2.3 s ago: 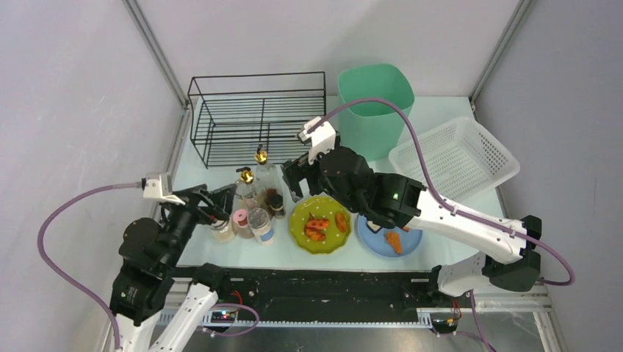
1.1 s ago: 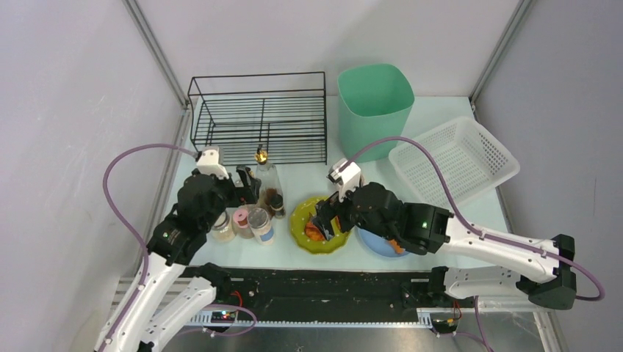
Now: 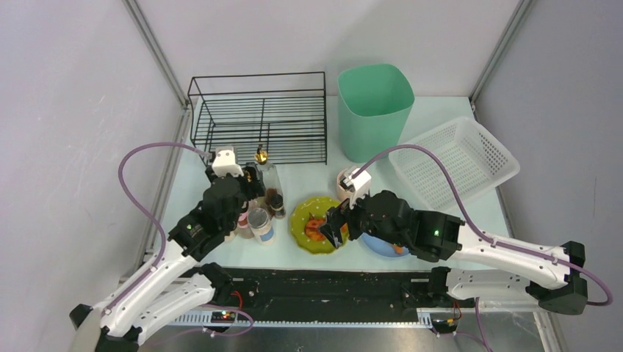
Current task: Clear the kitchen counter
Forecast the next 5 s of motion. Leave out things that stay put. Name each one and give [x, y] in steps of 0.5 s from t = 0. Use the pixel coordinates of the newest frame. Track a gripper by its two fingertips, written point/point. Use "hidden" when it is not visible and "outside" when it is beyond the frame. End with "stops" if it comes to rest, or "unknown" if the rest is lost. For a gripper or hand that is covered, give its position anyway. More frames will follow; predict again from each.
glass oil bottle with gold spout: [250, 196] [250, 196] [246, 191] [223, 179] [210, 153] [221, 102] [248, 62] [261, 53] [267, 54] [273, 59] [285, 61]
robot's left gripper: [236, 174]/[260, 171] [241, 173]/[251, 172] [235, 170]/[246, 168] [205, 145]/[218, 143] [184, 110]/[199, 107] [195, 48]/[211, 46] [225, 5]/[239, 3] [239, 6]/[251, 3] [248, 8]/[259, 4] [257, 26]/[268, 23] [272, 32]/[283, 30]
robot's right gripper: [319, 227]/[341, 207] [319, 229]/[341, 210] [319, 231]/[340, 211] [320, 230]/[341, 211] [322, 231]/[342, 211] [328, 233]/[347, 214] [336, 241]/[355, 222] [344, 240]/[363, 221] stops

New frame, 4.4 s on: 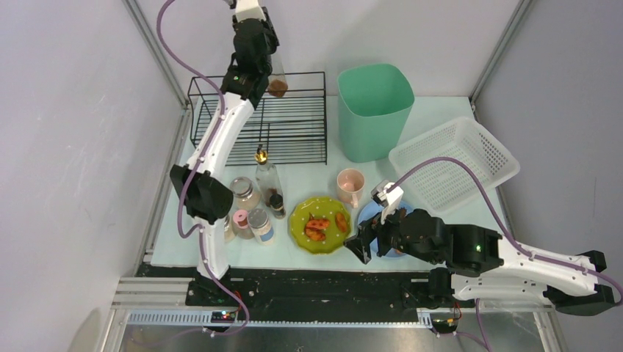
glass oil bottle with gold spout: [272, 59] [284, 61] [294, 66] [302, 71] [306, 73] stops
robot's left gripper: [255, 24]/[266, 20] [271, 32]/[282, 30] [279, 31]/[291, 28] [291, 40]/[302, 38] [294, 41]/[305, 39] [292, 40]/[315, 34] [267, 50]/[297, 43] [241, 104]/[272, 97] [233, 147]/[262, 141] [241, 163]/[272, 159] [245, 165]/[275, 161]
robot's right gripper: [344, 241]/[364, 223] [346, 242]/[366, 223] [350, 241]/[370, 223] [350, 242]/[370, 225] [352, 243]/[373, 225] [354, 243]/[376, 227] [359, 241]/[381, 225] [355, 242]/[378, 226] [351, 243]/[374, 227] stops

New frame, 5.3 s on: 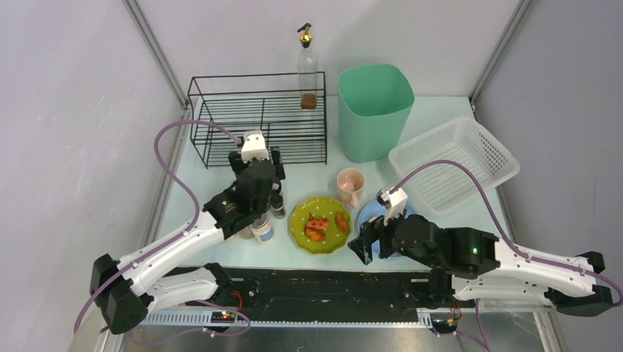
glass oil bottle with gold spout: [268, 181] [268, 181] [268, 181] [269, 178] [274, 164] [281, 131] [279, 96] [277, 69] [275, 57] [272, 54] [269, 53]
robot's left gripper: [249, 159]/[274, 155] [254, 157]/[275, 154] [253, 157]/[272, 154] [260, 156]/[271, 154] [263, 139]/[274, 138] [268, 97]/[281, 96] [262, 58]/[276, 56] [258, 25]/[271, 22] [257, 19]/[269, 16] [254, 12]/[266, 8] [243, 8]/[254, 4]
robot's right gripper: [349, 243]/[372, 228] [349, 245]/[371, 229] [347, 247]/[369, 232] [347, 248]/[369, 233] [350, 246]/[372, 230] [352, 244]/[374, 229] [355, 242]/[376, 224] [358, 239]/[380, 220] [355, 234]/[379, 215] [353, 232]/[376, 215] [350, 231]/[373, 215]

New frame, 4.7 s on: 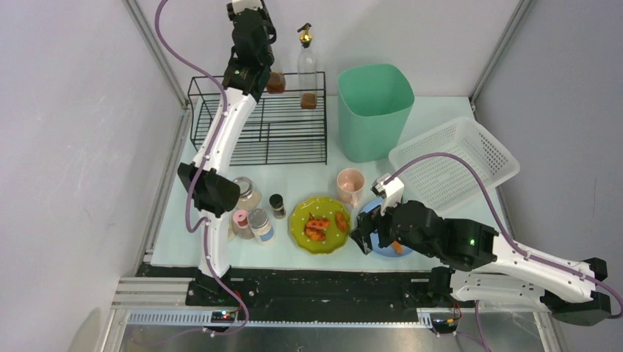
glass oil bottle with gold spout: [270, 53] [268, 53] [269, 58] [272, 64] [275, 71] [279, 75] stops
robot's left gripper: [245, 10]/[257, 6] [245, 9]/[257, 5] [249, 15]/[260, 11] [256, 30]/[267, 27] [262, 37]/[273, 35] [270, 42]/[281, 39] [264, 49]/[283, 45] [243, 50]/[275, 41] [243, 103]/[276, 94] [242, 155]/[273, 149] [245, 197]/[274, 191]

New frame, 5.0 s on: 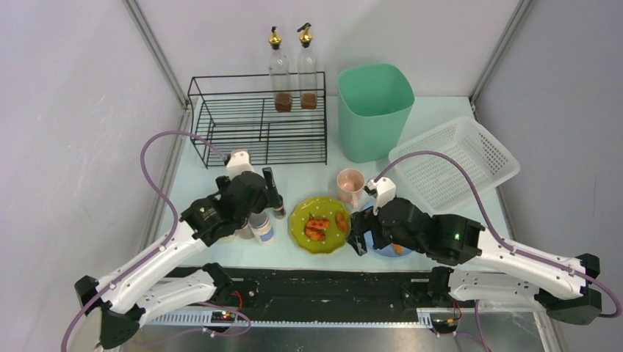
shaker jar with blue label: [261, 226] [261, 226] [261, 226] [260, 217] [258, 202] hidden hidden [281, 179] [285, 192] [276, 198] [271, 199]
robot's left gripper: [245, 195]/[274, 189] [245, 210]/[273, 205] [246, 218]/[269, 214] [249, 211]/[267, 209] [234, 177]/[254, 176] [231, 145]/[253, 145] [256, 147]/[277, 150] [265, 164]/[283, 171] [266, 175]/[281, 183] [261, 182]/[274, 193] [259, 182]/[271, 192]
robot's right gripper: [348, 238]/[372, 224] [344, 235]/[369, 221] [345, 231]/[371, 218] [344, 231]/[370, 217] [345, 228]/[371, 215] [345, 226]/[370, 212] [325, 216]/[346, 193] [292, 213]/[308, 179] [274, 215]/[288, 180] [270, 212]/[280, 190] [267, 215]/[278, 194]

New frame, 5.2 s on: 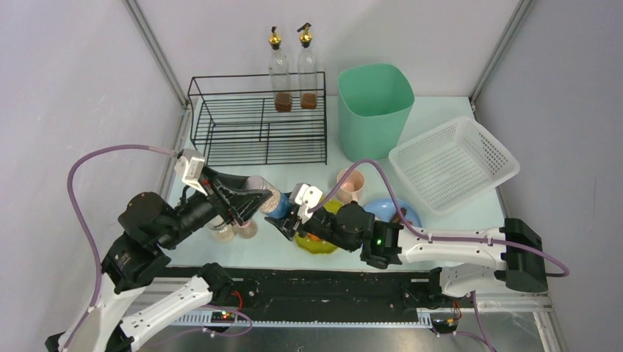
shaker jar with blue label: [270, 198] [267, 191] [271, 188] [278, 187] [269, 169] [253, 132] [245, 85] [249, 58] [247, 68] [244, 84] [244, 92]
robot's left gripper: [259, 180]/[271, 190] [257, 171]/[269, 183] [262, 166]/[273, 177] [273, 167]/[287, 175] [255, 150]/[273, 152] [236, 106]/[257, 103] [222, 58]/[242, 53] [226, 29]/[245, 23] [226, 34]/[244, 28] [224, 60]/[240, 55] [228, 72]/[244, 67]
robot's right gripper: [266, 214]/[277, 194] [261, 208]/[274, 189] [262, 205]/[275, 186] [269, 201]/[291, 173] [310, 203]/[335, 177] [334, 218]/[358, 194] [339, 233]/[362, 211] [343, 241]/[366, 220] [339, 241]/[362, 220] stops

